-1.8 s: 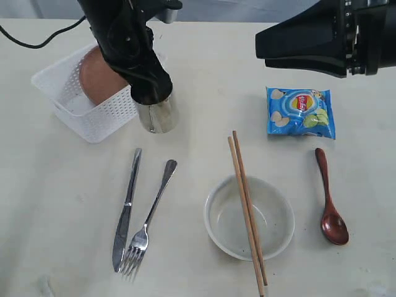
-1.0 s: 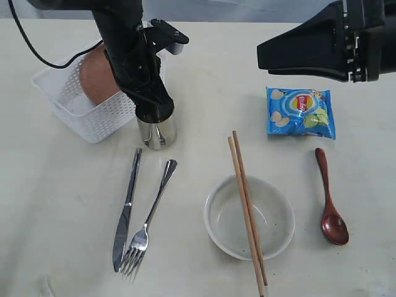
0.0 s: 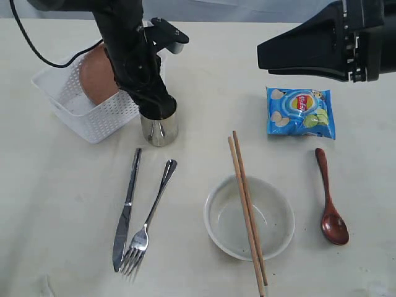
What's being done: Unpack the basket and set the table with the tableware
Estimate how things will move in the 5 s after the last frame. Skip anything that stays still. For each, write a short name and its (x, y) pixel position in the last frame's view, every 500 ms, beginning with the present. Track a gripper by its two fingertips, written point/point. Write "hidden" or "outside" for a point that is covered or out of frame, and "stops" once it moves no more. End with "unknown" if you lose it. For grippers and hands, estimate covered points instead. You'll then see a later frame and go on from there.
robot's left gripper: (142, 103)/(154, 115) (139, 85)/(160, 105) (152, 36)/(178, 55) (83, 12)/(115, 29) outside/(123, 12) (113, 18)/(114, 44) (121, 27)/(121, 51) (116, 23)/(122, 45) (114, 23)/(115, 46) (124, 34)/(123, 56) (122, 46)/(121, 67)
robot's right gripper: (252, 57)/(264, 63) (252, 57)/(264, 63) (253, 57)/(264, 63) (253, 57)/(264, 64) (253, 57)/(265, 64) (257, 71)/(269, 76) (262, 87)/(275, 90) (262, 85)/(276, 88) (249, 103)/(263, 102) (252, 107)/(266, 105) (254, 109)/(268, 107)

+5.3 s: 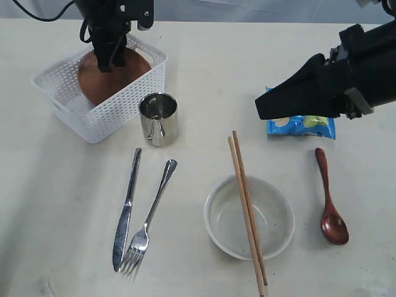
robot's left gripper: (123, 46)/(121, 67) (126, 36)/(125, 57) (125, 47)/(124, 68) (125, 52)/(125, 73) (128, 23)/(134, 44) (89, 77)/(109, 81) (74, 73)/(99, 63) (65, 85)/(93, 78) (69, 90)/(95, 83) (73, 91)/(99, 84) (78, 88)/(99, 82)

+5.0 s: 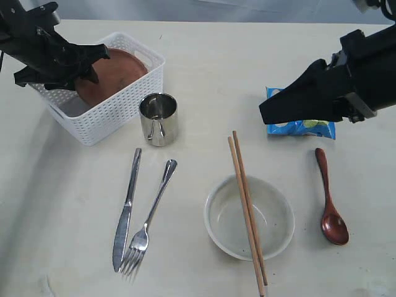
brown round plate: (111, 79) (115, 71) (104, 26) (149, 14) (191, 10) (221, 38) (230, 44) (237, 43) (266, 46) (271, 71) (242, 104)
robot's left gripper: (78, 88)/(99, 82) (85, 68)/(91, 66) (70, 17)/(76, 14) outside (148, 7)/(153, 2) (181, 47)/(184, 43) (189, 45)/(192, 41) (190, 45)/(193, 41) (182, 31)/outside outside (91, 39)/(91, 39)
robot's right gripper: (259, 115)/(273, 112) (259, 115)/(273, 112) (266, 111)/(282, 108) (303, 79)/(338, 76) (341, 33)/(369, 36) (302, 21)/(317, 29) (254, 38)/(282, 67) (243, 44)/(252, 57) (299, 33)/(303, 42) (278, 65)/(284, 70) (250, 97)/(257, 100)

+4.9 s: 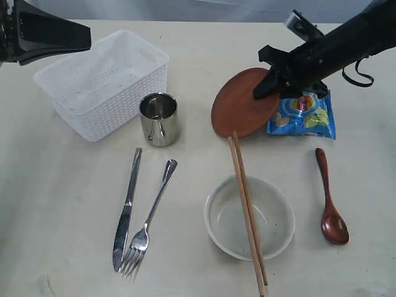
brown round plate: (246, 103) (230, 111) (231, 114) (233, 114) (231, 122) (230, 127) stops
blue bag of chips: (300, 112) (300, 112) (300, 112) (300, 112) (305, 111) stops
robot's right gripper: (253, 94)/(260, 98) (238, 105)/(244, 108) (241, 110)/(248, 114) (243, 111)/(250, 114) (249, 115)/(263, 120) (247, 115)/(269, 122) (250, 99)/(273, 105) (327, 81)/(353, 90) (329, 106)/(355, 113) (339, 120)/(339, 120) (324, 92)/(342, 97)

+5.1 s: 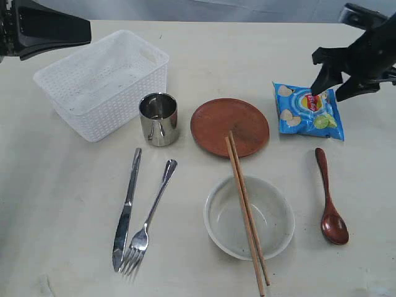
blue bag of chips: (308, 111) (308, 111) (306, 99) (299, 93) (271, 104) (243, 115) (231, 123) (229, 124) stops
wooden chopstick: (249, 209) (249, 209) (249, 209) (251, 208) (261, 204) (271, 200) stops
robot's left gripper: (91, 32)/(91, 32) (91, 32)/(91, 32) (91, 32)/(91, 32) (91, 32)/(91, 32) (91, 32)/(91, 32) (91, 32)/(91, 32) (91, 32)/(91, 32) (91, 32)/(91, 32) (91, 27)/(91, 27) (91, 20)/(91, 20) (91, 20)/(91, 20)
robot's right gripper: (309, 92)/(334, 96) (306, 99)/(334, 95) (317, 105)/(318, 105) (294, 83)/(294, 83) (248, 102)/(248, 102) (244, 104)/(244, 103) (235, 111)/(235, 111) (223, 115)/(243, 110) (229, 89)/(252, 84) (242, 211)/(276, 192) (257, 188)/(268, 182)

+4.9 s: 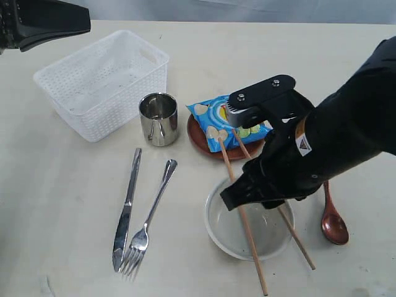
wooden chopstick: (273, 199) (273, 199) (273, 199) (267, 202) (263, 203) (262, 203) (262, 203) (260, 204) (256, 205) (252, 208) (249, 209)
robot's left gripper: (91, 20)/(91, 20) (90, 20)/(90, 20) (90, 20)/(90, 20) (90, 19)/(90, 19) (90, 17)/(90, 17) (90, 16)/(90, 16) (90, 11)/(90, 11) stops
robot's right gripper: (245, 196)/(272, 182) (283, 195)/(284, 194) (284, 199)/(285, 199) (279, 208)/(279, 208) (273, 213)/(273, 213) (243, 219)/(285, 203) (221, 220)/(271, 206) (223, 217)/(262, 207) (231, 216)/(256, 209) (239, 218)/(253, 214) (241, 222)/(254, 220)

